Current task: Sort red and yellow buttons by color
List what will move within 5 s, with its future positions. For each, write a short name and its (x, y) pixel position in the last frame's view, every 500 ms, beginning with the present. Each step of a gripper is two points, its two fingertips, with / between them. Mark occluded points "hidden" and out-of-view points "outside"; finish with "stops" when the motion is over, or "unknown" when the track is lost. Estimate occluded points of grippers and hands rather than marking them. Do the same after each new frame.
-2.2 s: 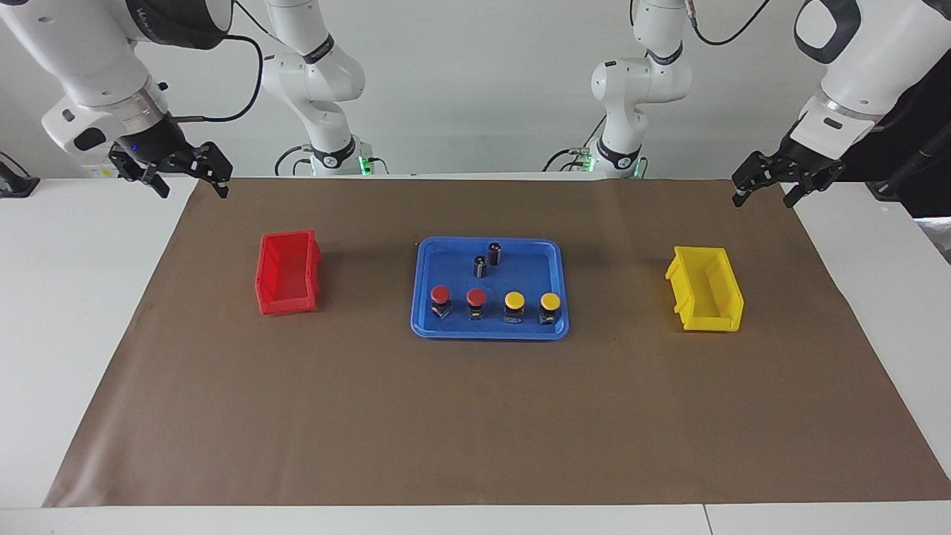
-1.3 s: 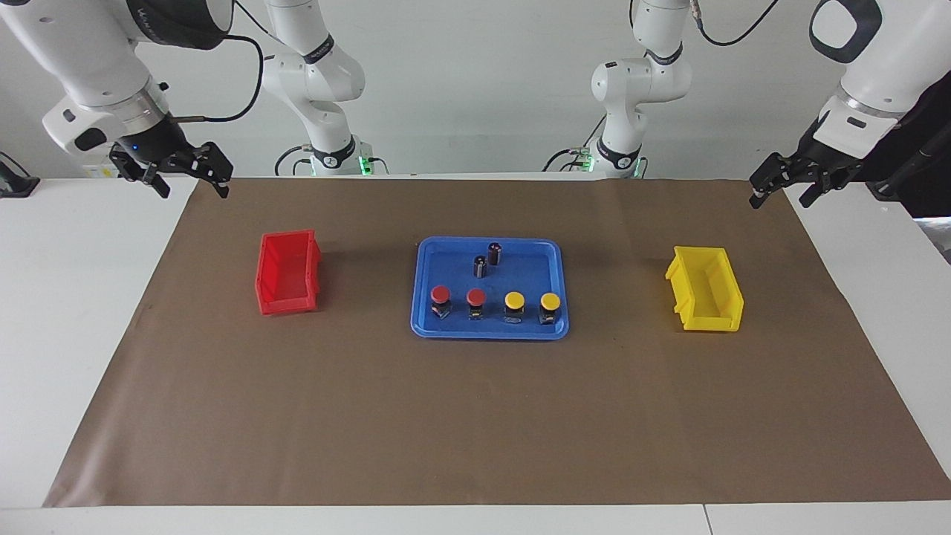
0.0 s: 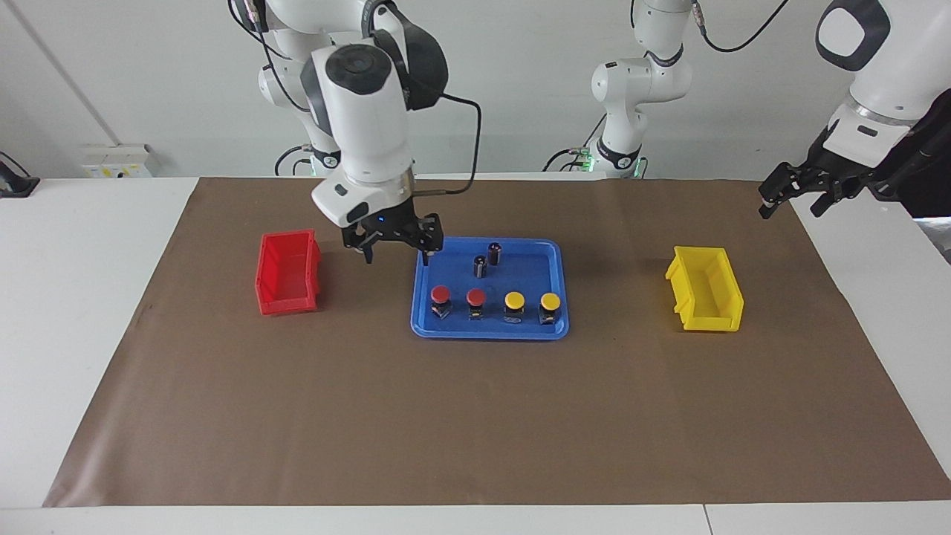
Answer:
red button: (440, 300) (440, 300) (440, 300) (440, 300) (440, 300) (425, 296) (356, 271) (311, 252) (292, 248) (282, 250) (284, 254)
robot's left gripper: (767, 213)/(815, 211) (770, 211)/(819, 209) (766, 209)/(816, 207) (765, 215)/(814, 212) (752, 216)/(802, 213) (743, 216)/(793, 214) (690, 225)/(738, 221) (590, 272)/(632, 262) (553, 296)/(592, 285) (537, 304)/(574, 292) (537, 310)/(563, 300)
robot's right gripper: (363, 257)/(415, 259) (411, 294)/(455, 296) (415, 294)/(454, 296) (420, 299)/(453, 300) (428, 297)/(451, 298) (423, 295)/(442, 296) (337, 262)/(358, 262) (294, 243)/(314, 243) (278, 242)/(297, 242) (269, 244)/(287, 243) (277, 249)/(295, 249)

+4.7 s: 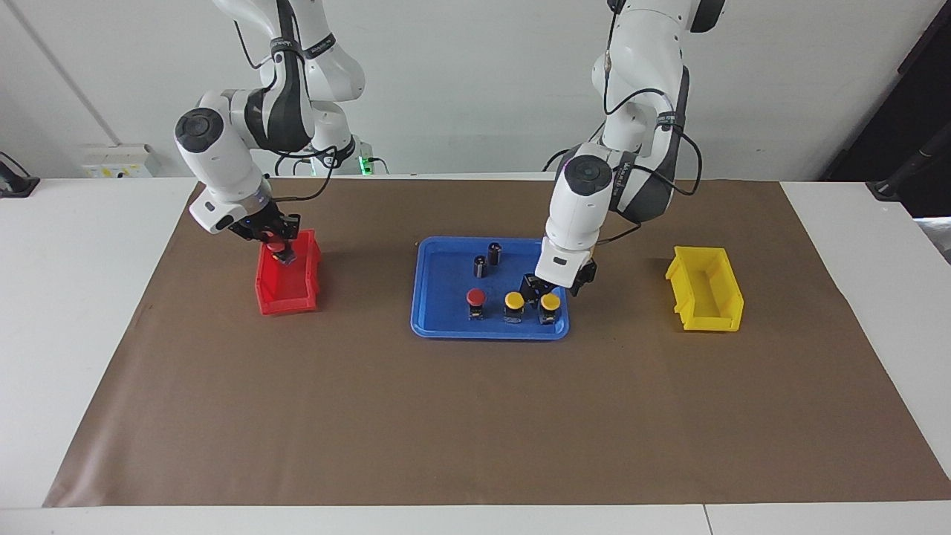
yellow button: (548, 308) (549, 309) (558, 301) (642, 266) (701, 262) (719, 268) (709, 271) (702, 273) stops
robot's left gripper: (534, 306)/(570, 295) (539, 309)/(561, 301) (546, 302)/(562, 295) (625, 255)/(643, 248) (720, 256)/(739, 252) (720, 264)/(737, 261) (707, 268)/(723, 265) (698, 272)/(714, 269) (693, 272)/(720, 268) (697, 262)/(735, 256) (652, 256)/(694, 249)
robot's right gripper: (270, 246)/(289, 246) (278, 250)/(295, 249) (278, 253)/(297, 252) (273, 252)/(300, 251) (260, 245)/(290, 243) (336, 248)/(374, 245) (440, 266)/(483, 266) (461, 309)/(500, 309) (459, 311)/(492, 311) (459, 308)/(490, 307) (466, 307)/(485, 307)

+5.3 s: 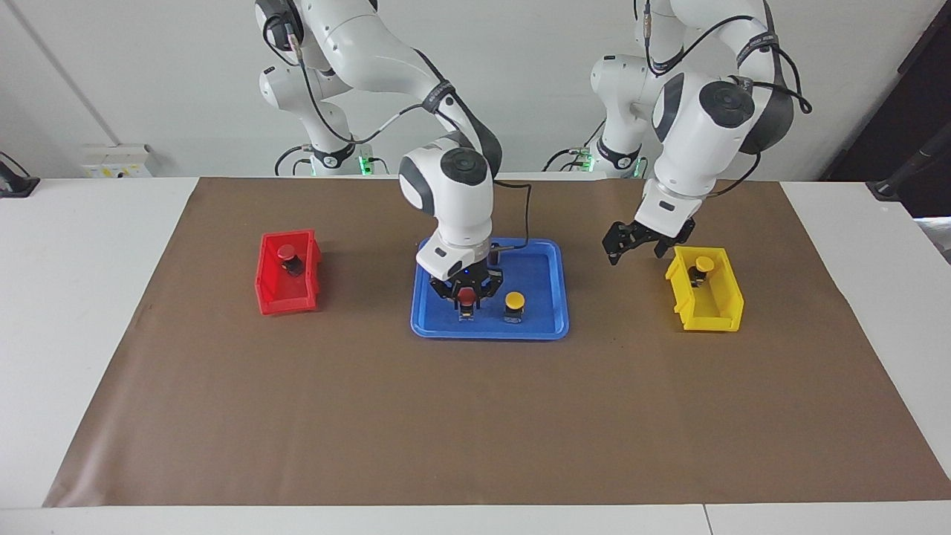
red button: (467, 303) (351, 280) (281, 276) (279, 278) (285, 277) stops
yellow button: (514, 306) (514, 306) (514, 306) (514, 306) (514, 306) (512, 307) (523, 297) (581, 281) (680, 272) (721, 283) (716, 295)
robot's left gripper: (616, 261)/(658, 254) (547, 276)/(589, 269) (501, 299)/(542, 291) (498, 311)/(536, 303) (501, 314)/(535, 307) (498, 310)/(522, 304) (503, 308)/(521, 303) (568, 274)/(587, 269) (678, 271)/(697, 268) (723, 282)/(741, 279) (711, 293)/(728, 290)
robot's right gripper: (456, 307)/(474, 307) (328, 278)/(350, 276) (261, 281)/(282, 277) (267, 280)/(287, 277) (272, 279)/(291, 276) (276, 282)/(294, 279) (274, 283)/(299, 279) (271, 281)/(299, 276) (252, 264)/(286, 257) (225, 221)/(276, 211) (204, 207)/(258, 199)

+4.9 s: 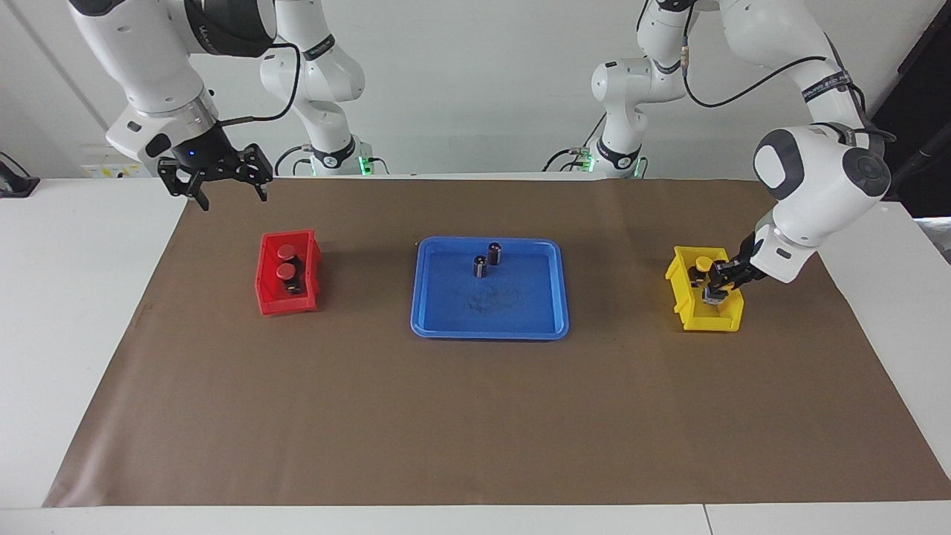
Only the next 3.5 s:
robot's left gripper: (713, 290)/(731, 287) (712, 298)/(729, 295) (709, 301)/(724, 297) (703, 301)/(720, 297) (704, 301)/(730, 295) (721, 286)/(759, 279) (739, 248)/(785, 244) (733, 230)/(782, 228)

